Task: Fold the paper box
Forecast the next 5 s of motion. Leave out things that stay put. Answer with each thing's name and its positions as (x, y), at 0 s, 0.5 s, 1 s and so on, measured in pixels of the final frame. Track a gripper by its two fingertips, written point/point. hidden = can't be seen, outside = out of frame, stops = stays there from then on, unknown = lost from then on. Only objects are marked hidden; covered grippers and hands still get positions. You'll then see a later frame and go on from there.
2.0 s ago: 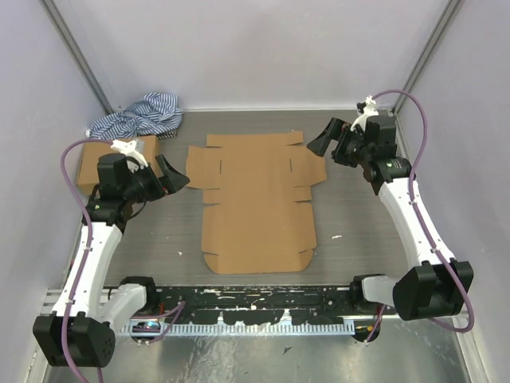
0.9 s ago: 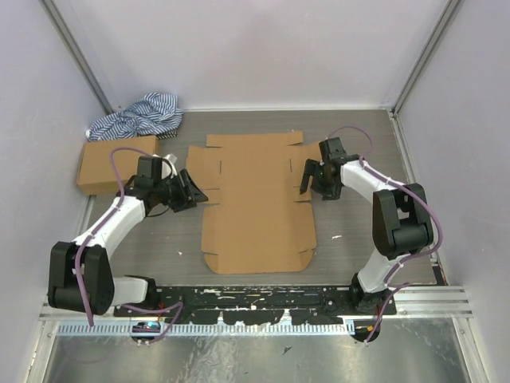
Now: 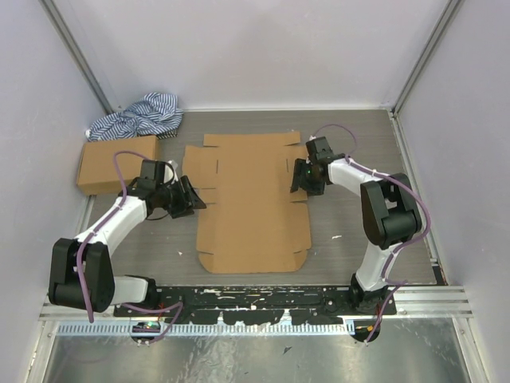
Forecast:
brown cardboard box blank: (252, 201) (249, 201) (249, 201) (260, 208) (258, 212) (256, 213) (257, 214) (254, 218) (254, 221) (258, 221) (260, 220)
robot's left gripper: (194, 212)/(205, 206) (194, 212)/(205, 206) (195, 213)/(206, 207) (192, 218)/(204, 211) (198, 217)/(210, 210) (199, 215)/(210, 208) (201, 214)/(208, 210) (208, 208)/(210, 207) (216, 206)/(222, 204) (222, 212)/(227, 210) (226, 211)/(232, 209)
robot's right gripper: (292, 191)/(307, 194) (281, 184)/(295, 185) (284, 192)/(289, 192) (300, 198)/(301, 198) (297, 193)/(297, 193) (294, 195)/(294, 195) (294, 195)/(295, 195) (294, 200)/(294, 200) (284, 204)/(295, 204) (279, 207)/(290, 206) (275, 211)/(286, 210)

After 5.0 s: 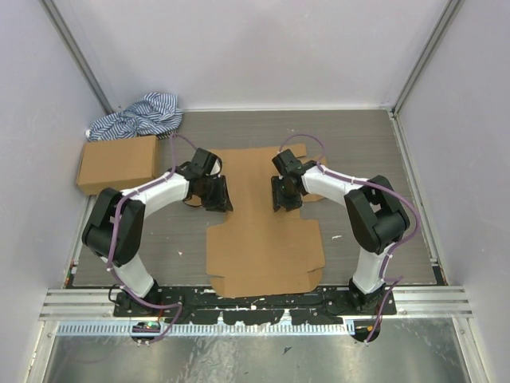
robot's left gripper: (226, 211)/(232, 209) (229, 212)/(236, 211) (228, 213)/(236, 211) (226, 213)/(235, 211) (205, 166)/(222, 163) (197, 153)/(213, 148) (195, 151)/(210, 146) (196, 151)/(211, 146) (200, 155)/(213, 150) (206, 156)/(215, 153) (209, 156)/(217, 152)
robot's right gripper: (275, 211)/(286, 210) (274, 209)/(284, 209) (273, 208)/(284, 208) (273, 208)/(284, 208) (277, 154)/(292, 155) (290, 141)/(304, 145) (289, 145)/(296, 146) (291, 147)/(291, 147) stops

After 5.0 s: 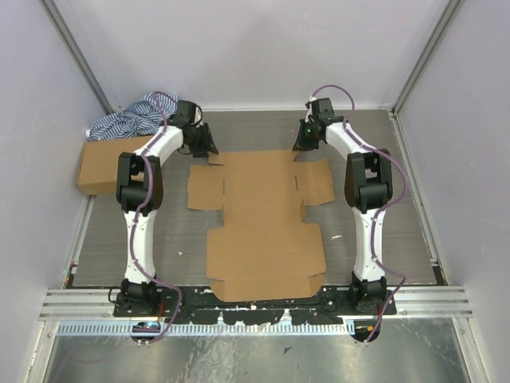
robot's left gripper: (210, 156)/(218, 152) (227, 151)/(235, 148) (226, 152)/(235, 149) (195, 159)/(207, 153) (203, 163)/(213, 158) (198, 164)/(209, 160) (204, 164)/(214, 160) (219, 160)/(229, 156) (223, 162)/(232, 159) (224, 162)/(233, 158) (216, 156)/(226, 152)
robot's right gripper: (293, 150)/(294, 150) (288, 151)/(289, 151) (287, 151)/(287, 151) (287, 150)/(288, 150) (287, 150)/(288, 150) (287, 150)/(288, 150) (288, 150)/(288, 150) (287, 150)/(288, 150) (274, 151)/(283, 152) (270, 154)/(280, 155) (278, 152)/(290, 153)

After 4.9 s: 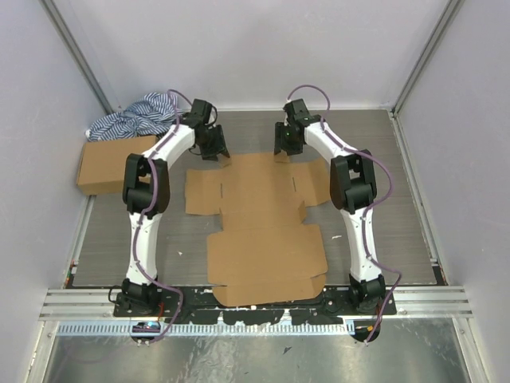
brown cardboard box blank: (261, 228) (262, 228) (262, 228) (260, 225) (257, 220) (245, 224) (245, 226) (247, 228) (249, 230) (251, 232) (239, 220)
robot's left gripper: (218, 159)/(228, 155) (206, 147)/(217, 144) (205, 151)/(216, 148) (206, 143)/(217, 141) (213, 128)/(228, 128) (229, 126)/(240, 132) (236, 150)/(243, 156) (237, 166)/(244, 173) (236, 175)/(237, 176) (228, 172)/(228, 172) (215, 168)/(215, 168)
robot's right gripper: (276, 153)/(288, 154) (282, 146)/(294, 146) (287, 146)/(292, 146) (291, 148)/(292, 148) (294, 132)/(294, 132) (278, 142)/(279, 142) (280, 148)/(280, 148) (280, 151)/(281, 151) (276, 154)/(282, 152) (293, 132)/(303, 131) (301, 140)/(306, 140)

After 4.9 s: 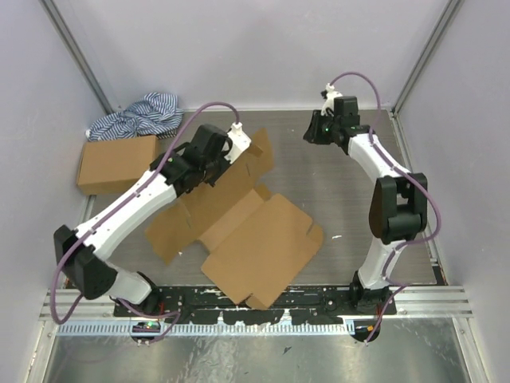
brown cardboard box blank: (238, 221) (241, 208) (245, 213) (250, 218) (253, 219) (257, 223) (260, 229) (254, 220) (251, 218) (250, 219) (249, 221)
robot's left gripper: (215, 169)/(215, 169) (222, 162)/(222, 162) (228, 160)/(228, 160) (226, 159)/(226, 159) (228, 162)/(228, 162) (230, 166)/(230, 166) (231, 171)/(231, 171) (231, 161)/(231, 161) (235, 166)/(235, 166) (237, 166)/(237, 166) (239, 171)/(239, 171)
robot's right gripper: (304, 137)/(309, 137) (285, 134)/(290, 133) (280, 153)/(283, 151) (281, 156)/(283, 153) (280, 167)/(282, 162) (278, 166)/(281, 161) (279, 166)/(281, 160) (284, 158)/(286, 152) (290, 160)/(289, 154) (290, 166)/(289, 159) (290, 170)/(289, 162)

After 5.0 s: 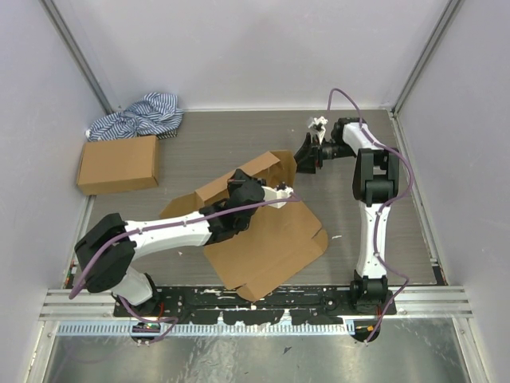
brown cardboard box blank: (249, 222) (249, 221) (249, 223) (250, 223) (251, 223) (256, 227) (256, 228) (259, 229) (263, 231) (267, 233) (268, 234)
robot's left gripper: (239, 170)/(239, 170) (242, 169)/(242, 169) (240, 171)/(240, 171) (241, 170)/(241, 170) (242, 167)/(242, 167) (248, 165)/(253, 175) (203, 138)/(216, 144) (217, 164)/(222, 167) (216, 168)/(220, 170) stops
robot's right gripper: (290, 170)/(289, 163) (290, 173)/(288, 165) (284, 178)/(281, 168) (279, 177)/(277, 170) (276, 175)/(274, 170) (274, 174)/(273, 171) (274, 174)/(273, 171) (274, 174)/(273, 171) (271, 175)/(270, 173) (265, 177)/(265, 174) (261, 181)/(263, 178)

